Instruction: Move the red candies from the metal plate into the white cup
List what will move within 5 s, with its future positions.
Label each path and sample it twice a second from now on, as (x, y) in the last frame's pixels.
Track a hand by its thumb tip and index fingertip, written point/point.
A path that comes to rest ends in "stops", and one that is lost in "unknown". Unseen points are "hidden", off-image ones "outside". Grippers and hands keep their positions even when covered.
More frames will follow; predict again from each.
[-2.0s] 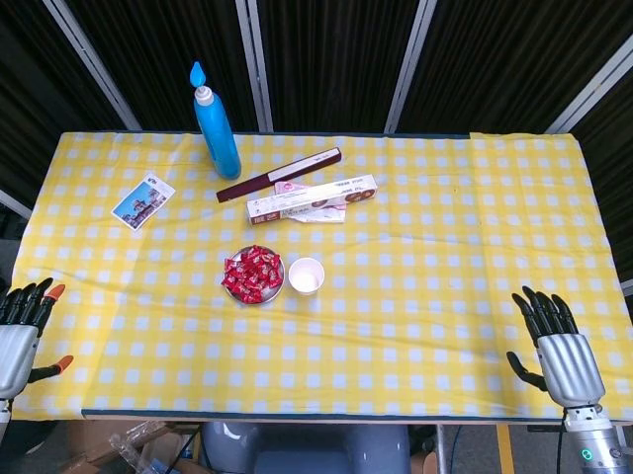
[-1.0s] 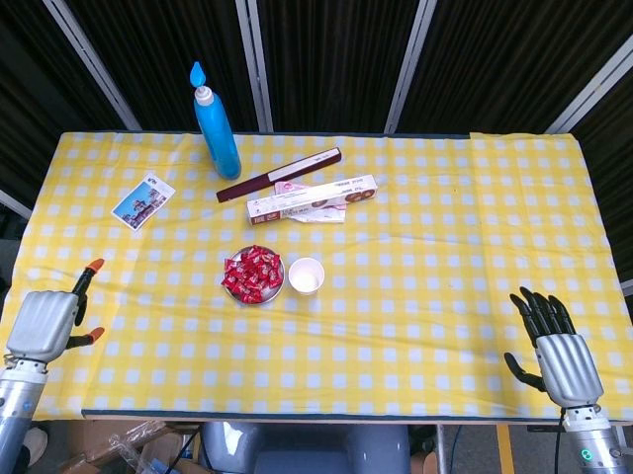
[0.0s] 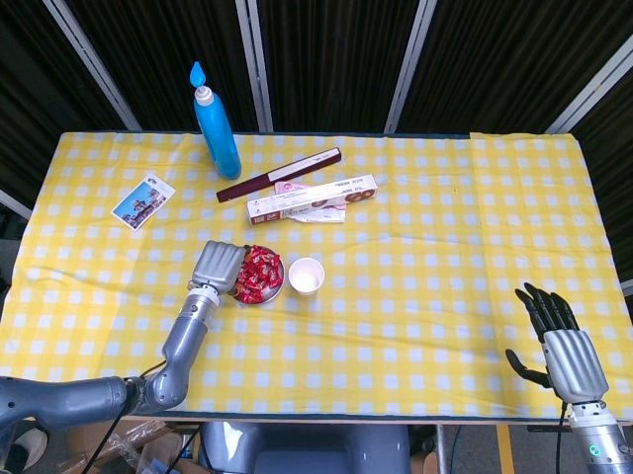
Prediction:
red wrapped candy: (241, 274) (241, 274) (249, 272) (292, 260) (306, 271) (309, 281) stops
red wrapped candy: (264, 272) (264, 272) (264, 272) hidden hidden hidden (264, 272) (264, 272) hidden (265, 269) (277, 262)
left robot hand: (240, 291)/(244, 261) (240, 285)/(242, 267) (246, 276)/(251, 267) (288, 267)/(295, 255) (299, 275)/(306, 260) (280, 274)/(287, 251) (251, 283)/(257, 262) (260, 280)/(269, 261) (261, 279)/(269, 268) (262, 274)/(269, 265) (274, 266)/(281, 258)
right robot hand: (508, 351)/(516, 290) (509, 349)/(519, 288) (511, 348)/(522, 287) (510, 348)/(521, 286) (511, 348)/(521, 287) (511, 349)/(522, 287) (511, 348)/(523, 287) (512, 347)/(525, 286) stops

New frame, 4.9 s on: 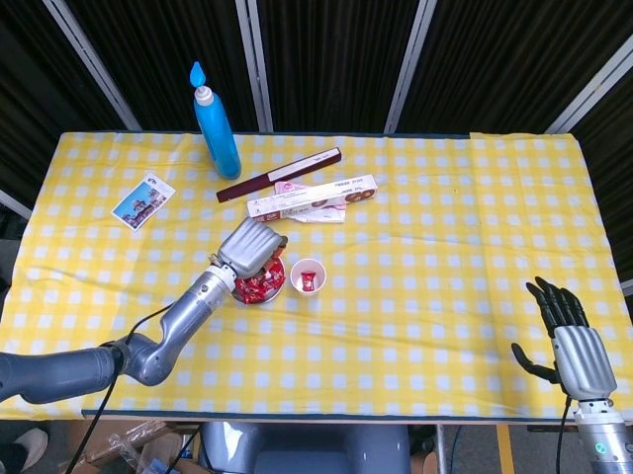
red wrapped candy: (272, 260) (298, 272) (303, 280) stops
red wrapped candy: hidden (231, 267) (231, 267) hidden hidden hidden hidden (244, 276) (246, 268) (269, 255) (300, 264)
left robot hand: (269, 264)/(276, 256) (294, 276)/(301, 269) (302, 284)/(316, 264) (251, 282)/(263, 256) (237, 287)/(247, 263) (234, 290)/(240, 269) (238, 287)/(243, 273) (236, 281)/(240, 272) (235, 274)/(241, 264) (256, 261)/(263, 251) (287, 270)/(294, 260)

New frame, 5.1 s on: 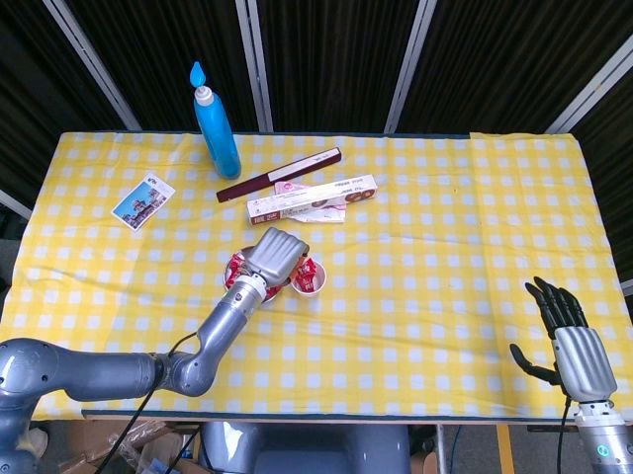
red wrapped candy: (307, 268) (310, 279) stops
red wrapped candy: hidden hidden (246, 282) (246, 282) (246, 282) (248, 280) (251, 272) (273, 256) (301, 268) (308, 281) (308, 281)
left robot hand: (294, 273)/(301, 263) (297, 278)/(306, 264) (265, 280)/(275, 261) (237, 292)/(245, 268) (242, 289)/(248, 269) (245, 284)/(250, 274) (248, 276)/(254, 267) (269, 262)/(276, 250) (296, 274)/(304, 262) (286, 277)/(296, 258) (252, 277)/(261, 258)

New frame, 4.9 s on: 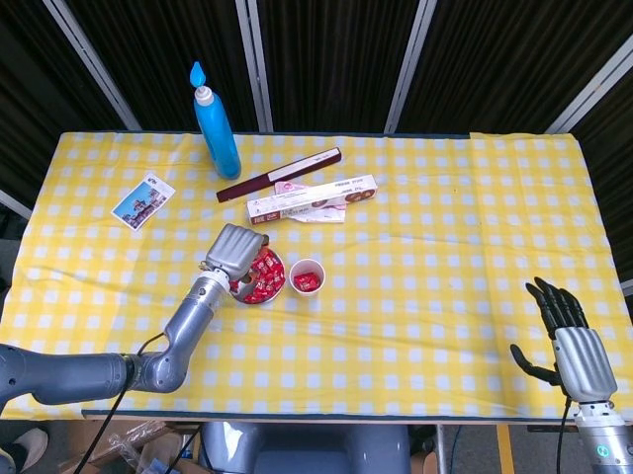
red wrapped candy: (259, 284) (259, 284) (259, 284) hidden (262, 275) (290, 264) (308, 274) stops
left robot hand: (252, 275)/(261, 256) (250, 288)/(261, 268) (249, 291)/(259, 275) (250, 288)/(258, 278) (255, 278)/(263, 271) (283, 269)/(291, 258) (302, 279)/(311, 269) (295, 275)/(306, 259) (251, 289)/(261, 269) (239, 303)/(251, 278) (252, 301)/(261, 284)

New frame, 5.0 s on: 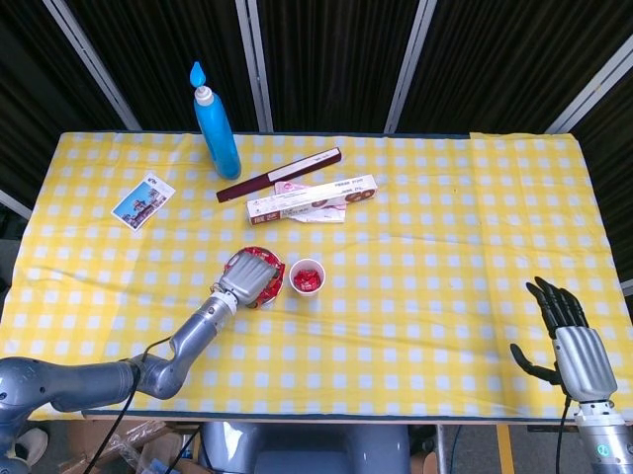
red wrapped candy: (258, 293) (260, 291) (277, 269) (310, 270) (309, 275) stops
red wrapped candy: hidden hidden hidden hidden hidden (256, 270) (256, 270) (257, 270) (260, 269) (275, 264) (301, 268)
left robot hand: (252, 301)/(261, 284) (255, 294)/(263, 285) (271, 275)/(279, 262) (304, 275)/(312, 264) (299, 277)/(308, 265) (257, 277)/(266, 259) (244, 279)/(255, 259) (249, 278)/(259, 262) (254, 273)/(262, 263) (268, 267)/(275, 256) (292, 271)/(300, 258)

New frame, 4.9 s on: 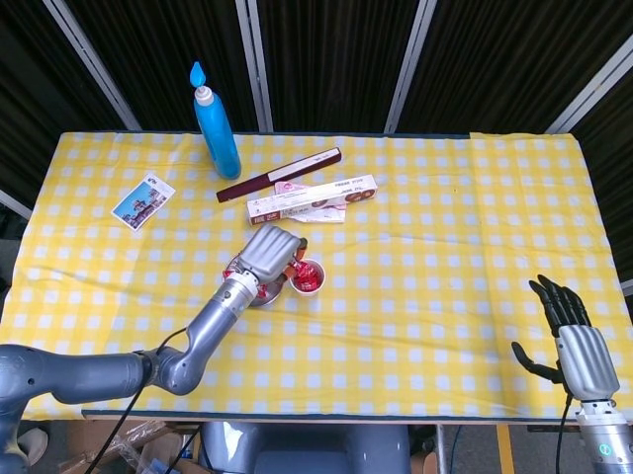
red wrapped candy: (300, 267) (305, 275) (308, 279) stops
red wrapped candy: (260, 288) hidden hidden (260, 288) (260, 288) (258, 288) (262, 279) (284, 271) (305, 272) (308, 276) (306, 277)
left robot hand: (292, 271)/(299, 259) (295, 274)/(304, 257) (282, 274)/(293, 254) (253, 280)/(264, 258) (246, 295)/(257, 273) (250, 291)/(258, 279) (256, 282)/(264, 272) (280, 276)/(287, 265) (300, 276)/(308, 264) (304, 278)/(316, 259) (282, 275)/(299, 250)

